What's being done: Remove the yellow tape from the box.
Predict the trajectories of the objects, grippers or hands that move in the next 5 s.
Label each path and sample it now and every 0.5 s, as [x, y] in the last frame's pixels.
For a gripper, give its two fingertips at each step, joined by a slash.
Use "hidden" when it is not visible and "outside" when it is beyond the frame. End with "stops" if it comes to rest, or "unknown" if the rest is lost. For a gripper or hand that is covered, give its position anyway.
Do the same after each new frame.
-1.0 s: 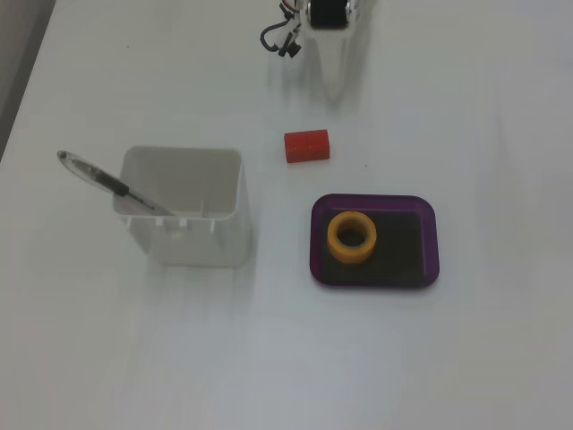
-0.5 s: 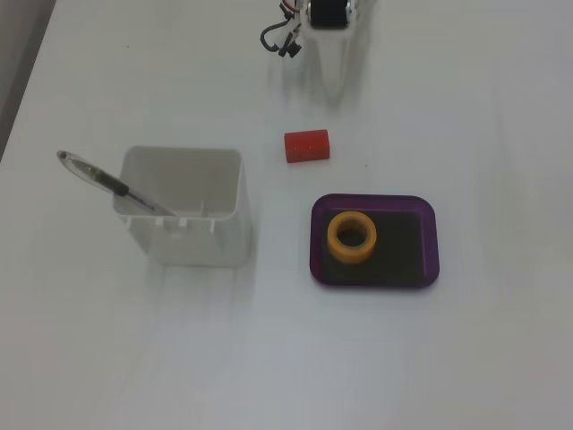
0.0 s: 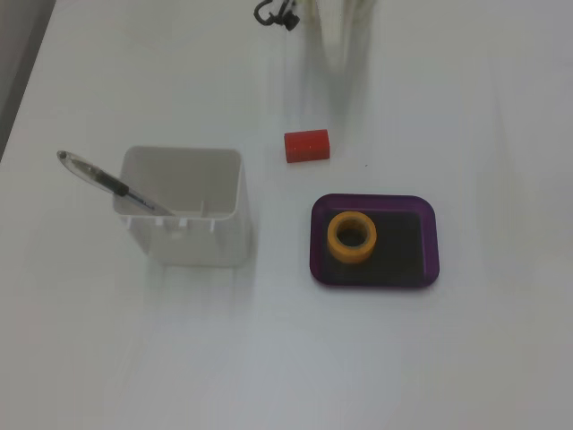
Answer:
yellow tape roll: [352, 237] [352, 237] [352, 237] [352, 238] [350, 239] [350, 223] [364, 116] [389, 132] [393, 142] [389, 146] [389, 146]
gripper: [331, 57]/[331, 57] [331, 58]/[332, 59] [363, 139]/[371, 152] [359, 203]/[366, 219] [339, 219]/[344, 233] [348, 213]/[348, 213] [370, 114]/[370, 115] [386, 120]/[386, 121] [388, 127]/[389, 129] [377, 97]/[383, 106] [337, 16]/[340, 16]

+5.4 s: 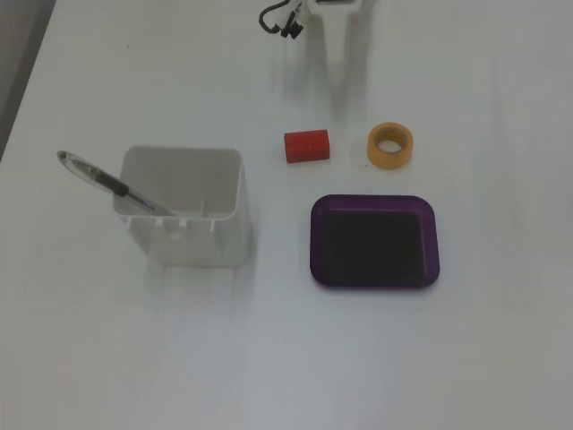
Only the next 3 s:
gripper: [334, 66]/[334, 68] [334, 71]/[333, 75] [332, 76]/[332, 76] stops

